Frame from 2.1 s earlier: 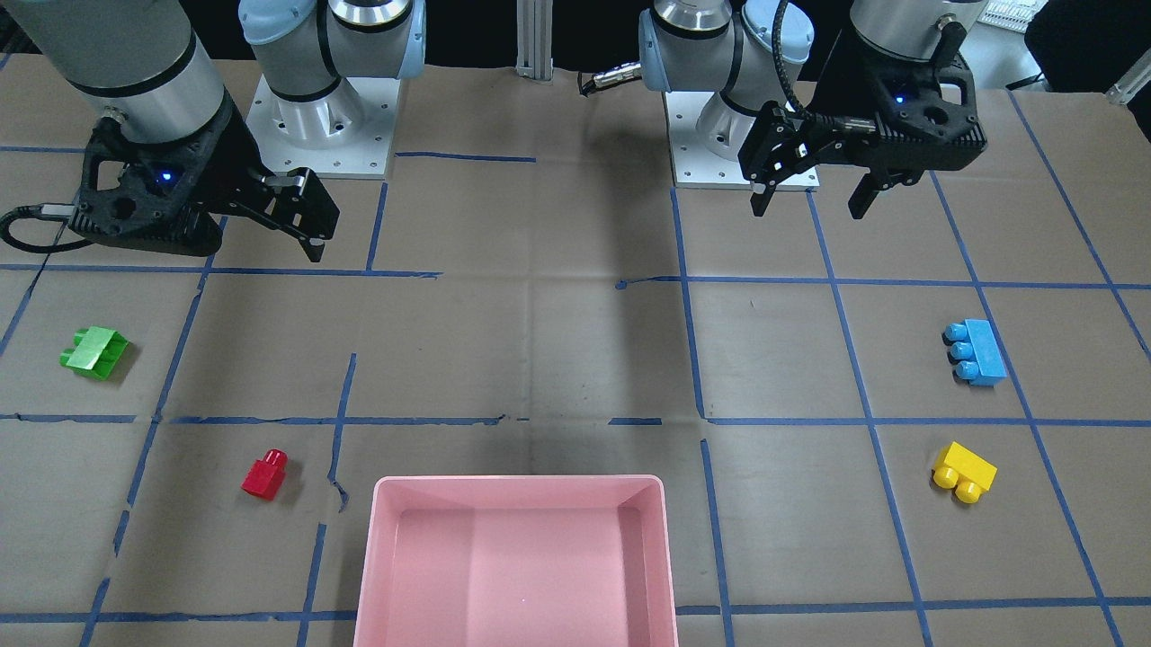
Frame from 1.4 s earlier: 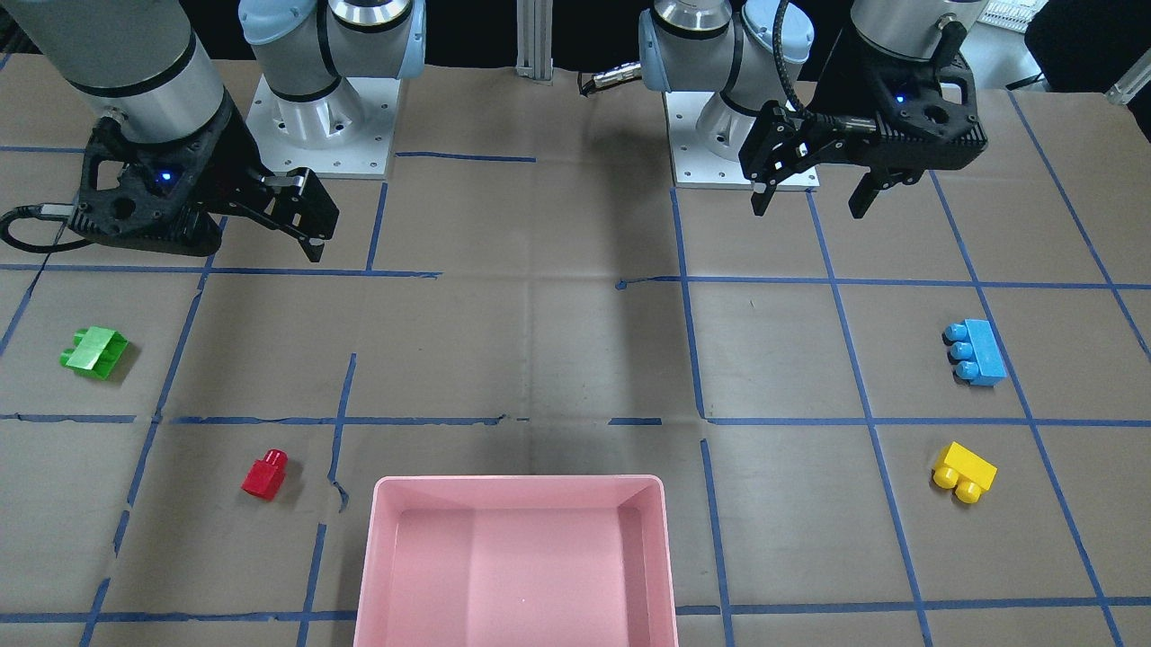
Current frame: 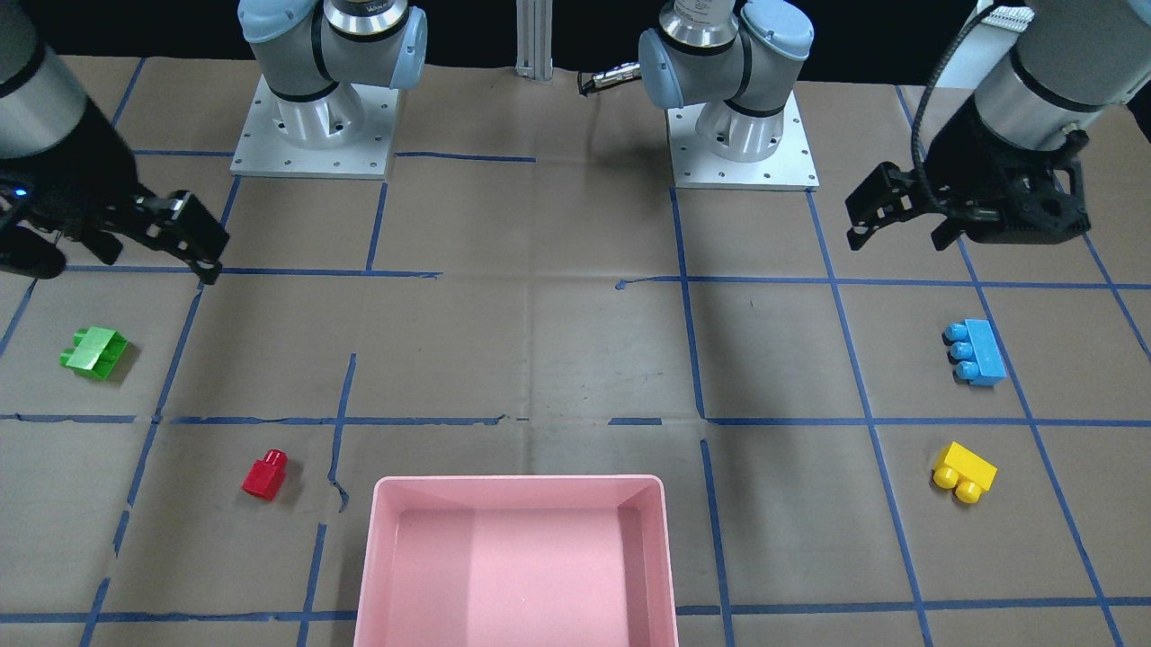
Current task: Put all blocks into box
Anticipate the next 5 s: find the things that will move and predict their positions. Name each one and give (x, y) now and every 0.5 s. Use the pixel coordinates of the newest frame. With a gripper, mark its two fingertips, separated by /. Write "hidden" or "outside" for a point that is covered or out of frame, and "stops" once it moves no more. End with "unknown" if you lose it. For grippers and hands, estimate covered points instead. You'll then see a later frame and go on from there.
green block: (94, 352) (94, 352) (94, 352) (94, 352) (94, 352) (88, 354) (77, 357) (66, 359) (52, 356) (32, 344) (36, 339)
blue block: (975, 350) (975, 350) (975, 350) (975, 350) (975, 350) (979, 353) (986, 357) (994, 362) (970, 386) (898, 441) (813, 489)
robot's left gripper: (931, 247)/(855, 247) (1024, 312)/(953, 307) (1056, 358)/(988, 349) (1032, 364)/(969, 352) (1001, 356)/(944, 347) (988, 356)/(944, 349) (973, 357)/(963, 355) (984, 363)/(975, 362) (958, 374)/(948, 373) (893, 420)/(880, 420) (761, 503)/(747, 501)
robot's right gripper: (221, 281)/(129, 262) (20, 281)/outside outside (52, 325)/outside (95, 349)/(33, 332) (121, 360)/(64, 345) (130, 359)/(76, 344) (118, 359)/(80, 349) (66, 365)/(24, 354) (47, 353)/outside (96, 331)/(36, 326)

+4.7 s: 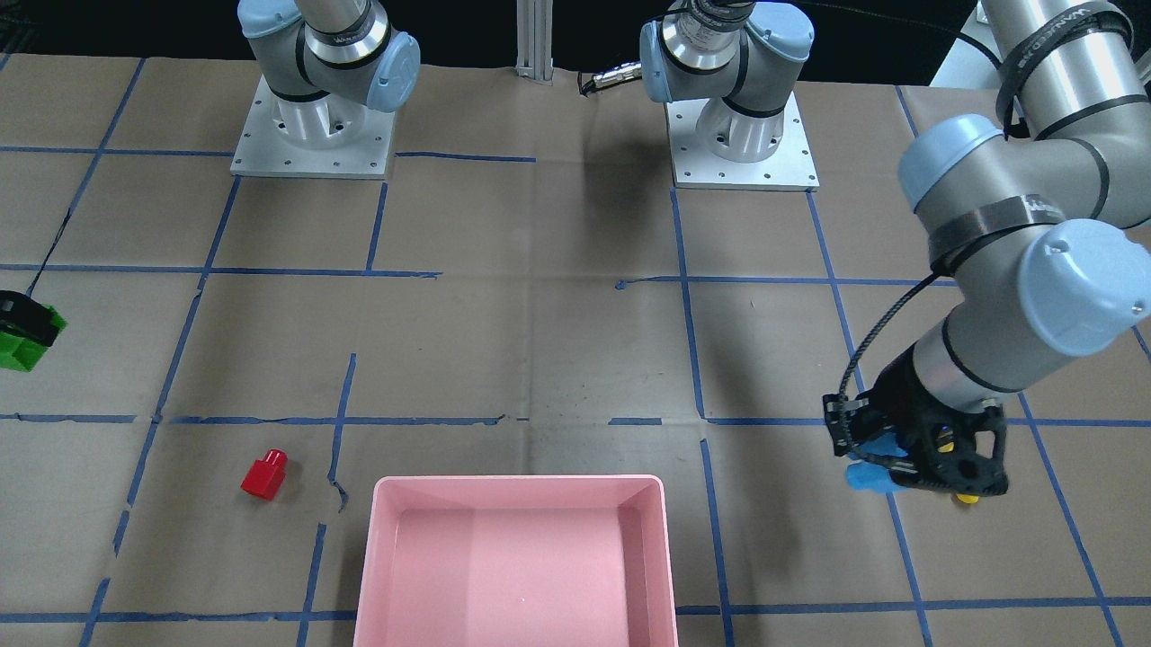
green block: (25, 340) (42, 338) (59, 336) (75, 334) (156, 400) (262, 472) (385, 541) (446, 578) (426, 571) stops
blue block: (874, 460) (782, 503) (689, 547) (597, 590) (586, 595) stops
robot's left gripper: (853, 448)/(840, 446) (705, 533)/(691, 531) (592, 582)/(573, 579) (646, 550)/(574, 541) (840, 497)/(761, 505) (983, 436)/(921, 458) (1040, 438)/(985, 465) (1029, 479)/(981, 510) (1009, 476)/(960, 506) (992, 467)/(945, 494) (979, 462)/(938, 484)
robot's right gripper: (59, 343)/(4, 334) (112, 329)/(50, 325) (125, 328)/(63, 326) (128, 330)/(66, 327) (197, 373)/(137, 369) (324, 478)/(261, 475) (464, 553)/(408, 548) (507, 560)/(431, 553) (479, 536)/(395, 527) (361, 508)/(267, 500) (261, 496)/(163, 489)

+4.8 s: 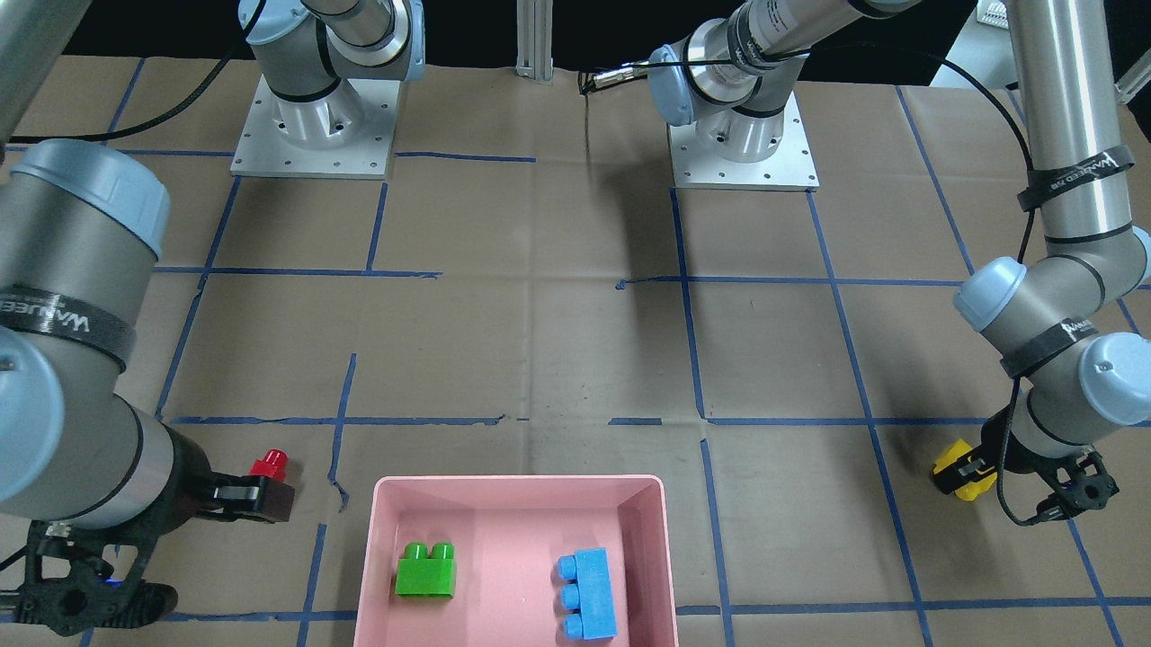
small red block: (264, 474) (264, 474) (264, 474) (264, 474) (264, 474) (264, 474) (244, 476) (201, 480) (206, 490) (288, 512) (370, 533)
yellow block: (964, 471) (968, 472) (961, 477) (925, 492) (889, 507) (798, 535) (698, 552) (647, 542) (616, 535) stops
robot's left gripper: (981, 464)/(940, 486) (976, 461)/(938, 480) (973, 461)/(940, 476) (976, 455)/(941, 471) (910, 469)/(874, 492) (787, 516)/(759, 554) (674, 538)/(647, 580) (631, 520)/(593, 571) (656, 476)/(602, 527) (733, 354)/(667, 389) (775, 275)/(691, 280)
robot's right gripper: (282, 509)/(184, 503) (248, 470)/(156, 459) (265, 478)/(187, 465) (285, 483)/(216, 470) (298, 485)/(233, 473) (298, 484)/(247, 475) (277, 488)/(252, 483) (236, 499)/(208, 494) (196, 484)/(162, 478) (245, 489)/(209, 486) (390, 527)/(355, 525)

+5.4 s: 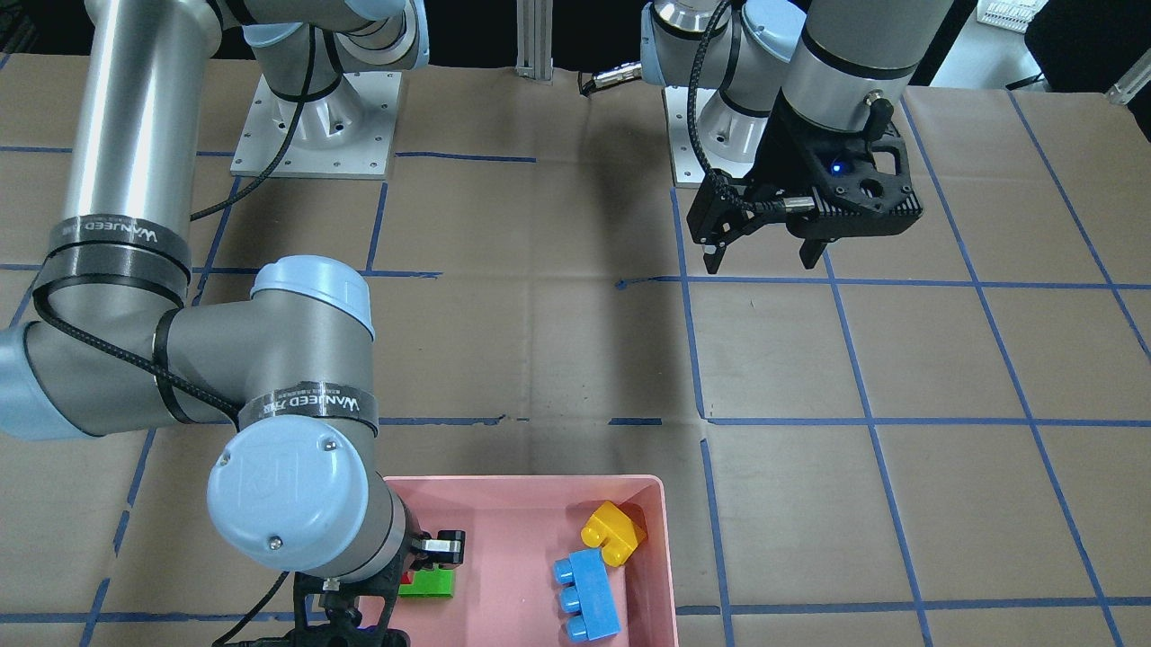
small red block: (410, 561) hidden hidden hidden hidden hidden hidden hidden hidden hidden (475, 552)
robot's left gripper: (798, 264)/(711, 267) (818, 247)/(729, 255) (827, 234)/(736, 242) (827, 227)/(737, 235) (829, 225)/(739, 233) (836, 224)/(745, 234) (840, 219)/(748, 229) stops
robot's right gripper: (433, 556)/(391, 554) (458, 555)/(377, 552) (496, 548)/(416, 554) (521, 560)/(443, 581) (517, 552)/(439, 563) (513, 542)/(437, 537) (512, 544)/(436, 534) (511, 542)/(436, 529) (508, 542)/(435, 524) (507, 547)/(435, 524) (483, 548)/(407, 524)

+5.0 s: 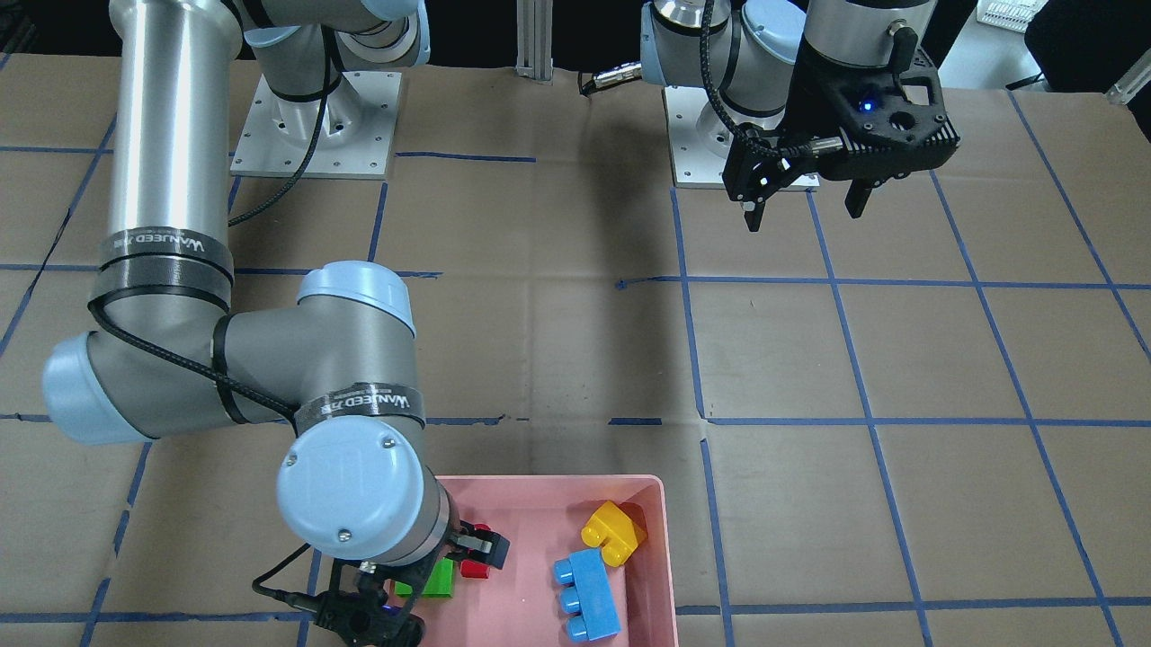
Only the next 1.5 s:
robot's right gripper: (481, 547)/(404, 523) (347, 462)/(255, 453) (286, 310)/(190, 303) (301, 270)/(207, 258)

